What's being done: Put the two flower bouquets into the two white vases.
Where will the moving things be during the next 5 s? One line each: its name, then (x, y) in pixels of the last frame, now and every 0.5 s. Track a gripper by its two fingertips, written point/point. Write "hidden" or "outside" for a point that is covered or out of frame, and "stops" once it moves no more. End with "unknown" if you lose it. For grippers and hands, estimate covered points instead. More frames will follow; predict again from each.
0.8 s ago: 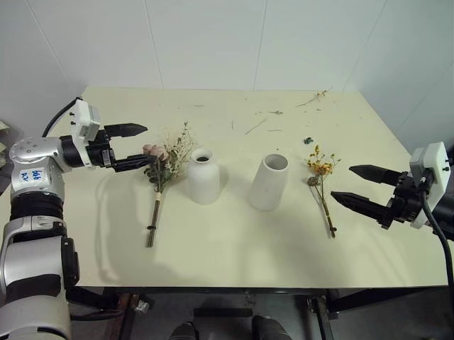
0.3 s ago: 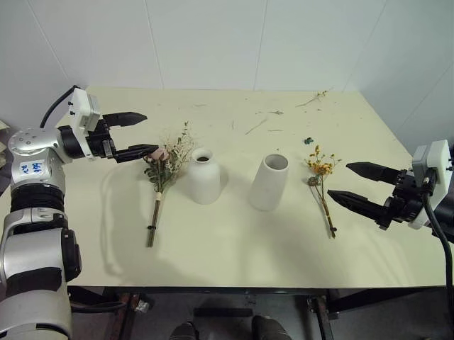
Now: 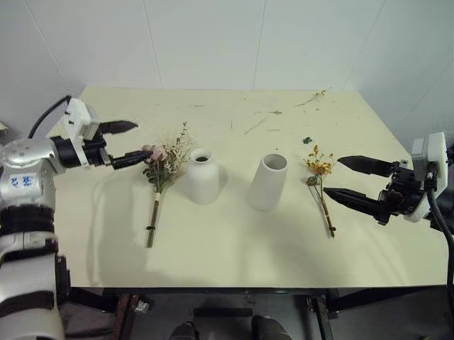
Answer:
pink rose bouquet: (163, 175) (163, 175) (163, 175) (163, 175) (167, 177) (158, 144) (156, 87) (168, 66) (180, 45) (193, 54) (203, 67)
left gripper: (138, 125)/(153, 152) (133, 150)/(155, 171) (133, 181)/(155, 195) (142, 193)/(163, 205) (152, 198)/(163, 205) (145, 171)/(150, 174) (149, 126)/(153, 129) (171, 102)/(175, 105) (192, 79)/(197, 82) (205, 94)/(209, 97) (209, 114)/(213, 118)
right gripper: (337, 160)/(323, 189) (319, 156)/(318, 193) (309, 154)/(309, 188) (307, 154)/(307, 187) (307, 154)/(306, 187) (312, 150)/(309, 184) (317, 147)/(311, 180) (317, 143)/(309, 175) (318, 139)/(308, 170) stops

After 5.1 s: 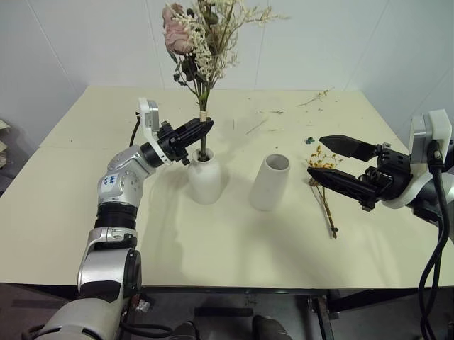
pink rose bouquet: (205, 69) (216, 103) (215, 103) (214, 103) (216, 103) (213, 103) (212, 103) (211, 103) stops
yellow dried flower bouquet: (322, 186) (322, 186) (322, 186) (322, 186) (322, 186) (322, 186) (320, 182) (336, 135) (306, 44) (284, 74) (277, 94)
left gripper: (209, 118)/(214, 123) (200, 119)/(217, 139) (175, 128)/(182, 154) (166, 153)/(167, 186) (165, 170)/(170, 203) (162, 159)/(171, 192) (160, 156)/(168, 191) (160, 152)/(167, 187) (162, 143)/(169, 178) (150, 145)/(161, 180) (151, 143)/(162, 178)
right gripper: (319, 140)/(307, 169) (320, 140)/(307, 169) (322, 152)/(309, 181) (341, 164)/(319, 184) (335, 193)/(311, 203) (335, 201)/(313, 210) (327, 199)/(317, 203) (337, 164)/(333, 169) (301, 75)/(296, 78) (277, 112)/(272, 115) (270, 129)/(265, 131)

